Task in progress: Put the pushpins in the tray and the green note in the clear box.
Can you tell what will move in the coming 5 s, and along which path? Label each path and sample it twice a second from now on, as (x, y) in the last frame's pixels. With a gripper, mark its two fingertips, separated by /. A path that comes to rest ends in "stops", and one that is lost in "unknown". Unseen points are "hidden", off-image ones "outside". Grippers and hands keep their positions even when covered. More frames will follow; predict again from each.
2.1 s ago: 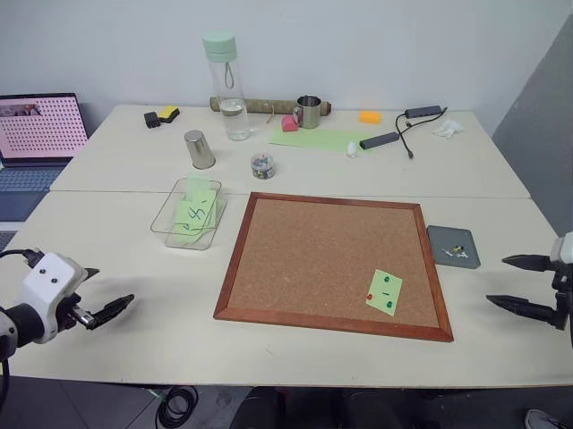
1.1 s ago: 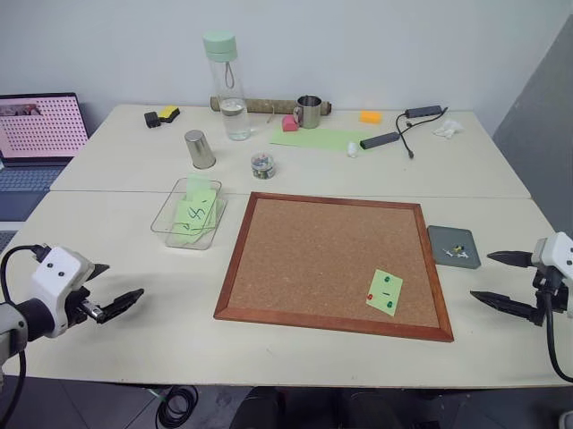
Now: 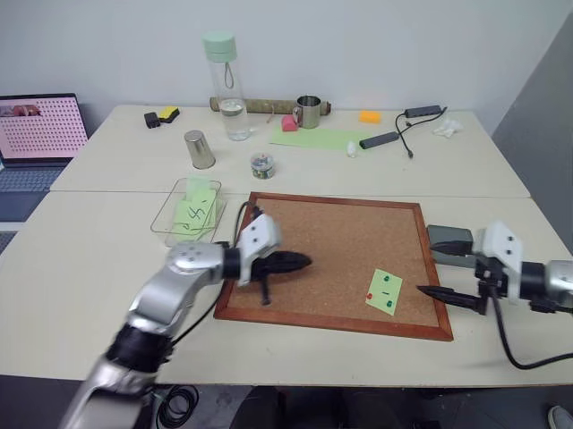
green pushpin: (387, 279) (387, 279) (387, 279) (387, 277) (400, 264) (443, 245) (454, 252) (455, 253) (455, 253) hidden hidden
green pushpin: (389, 305) (389, 305) (389, 305) (389, 305) (390, 305) (392, 305) (393, 306) (393, 306) (393, 304) (391, 297) (401, 279)
left gripper: (312, 262)/(310, 258) (331, 266)/(330, 264) (332, 266)/(330, 264) stops
right gripper: (416, 287)/(429, 248) (388, 288)/(398, 255) (385, 283)/(389, 268) (384, 278)/(385, 274) (397, 265)/(399, 262) (439, 244)/(444, 240) (441, 255)/(456, 240) (408, 299)/(417, 269) (387, 308)/(392, 286) (386, 300)/(389, 289) (397, 282)/(399, 277)

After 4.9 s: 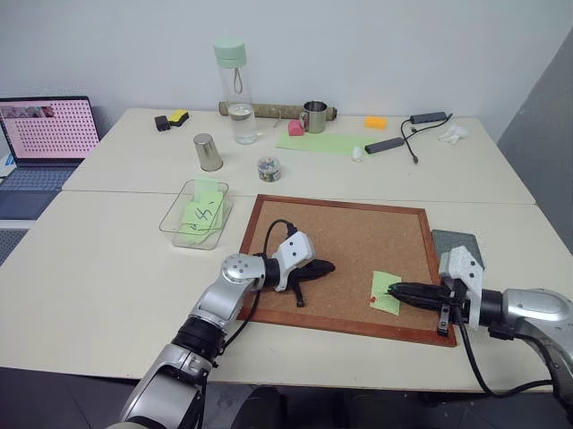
green pushpin: (391, 289) (441, 242) (451, 256) hidden (452, 256) hidden hidden hidden (451, 253) stops
red pushpin: (373, 299) (373, 299) (373, 299) (374, 300) (374, 299) (375, 288) (375, 277) (370, 266) (363, 264) stops
green note: (386, 293) (386, 293) (386, 293) (386, 293) (388, 292) (388, 280) (389, 268) (385, 250) (367, 257) (349, 277) (355, 280)
left gripper: (336, 268)/(334, 265) (336, 269)/(334, 266) (336, 270)/(334, 267) (336, 270)/(334, 267) (338, 271)/(336, 268) (338, 270)/(336, 268) (338, 270)/(337, 267) (343, 253)/(335, 246) (367, 236)/(354, 231) (362, 239)/(347, 231) (334, 241)/(317, 226)
right gripper: (387, 291)/(389, 287) (438, 242)/(441, 240) (442, 240)/(462, 230) (387, 292)/(400, 263) (371, 302)/(379, 278) (371, 291)/(376, 276) (371, 280)/(372, 274) (366, 268)/(368, 264) (359, 267)/(359, 262) stops

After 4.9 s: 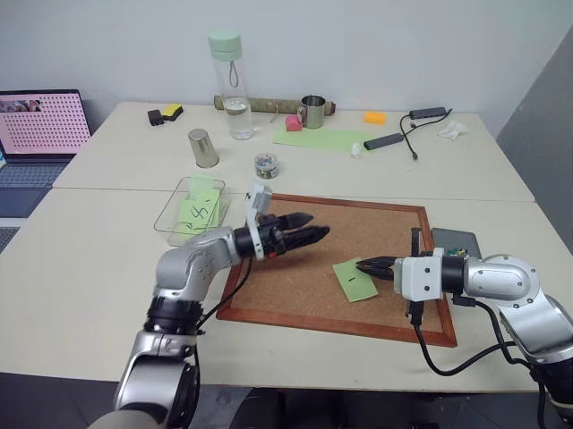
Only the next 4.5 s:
red pushpin: (359, 265) (361, 264) (360, 264) (361, 263) (371, 257) (457, 237) (457, 257) (455, 258) (462, 262) (462, 262)
green note: (355, 280) (356, 279) (356, 279) (356, 274) (357, 270) (355, 267) (339, 251) (257, 192) (185, 182) (196, 214)
left gripper: (329, 230)/(313, 217) (350, 288)/(334, 261) (359, 280)/(345, 262) (356, 274)/(348, 266) (355, 271)/(350, 268) (352, 267)/(348, 265) (336, 251)/(333, 250) (256, 194)/(253, 194) (185, 176)/(178, 176) (196, 175)/(175, 173)
right gripper: (356, 267)/(356, 263) (357, 266)/(358, 262) (356, 266)/(356, 262) (357, 265)/(357, 261) (366, 259)/(368, 254) (453, 236)/(459, 231) (444, 246)/(459, 232) (398, 226)/(413, 191) (351, 235)/(358, 195) (353, 237)/(360, 198)

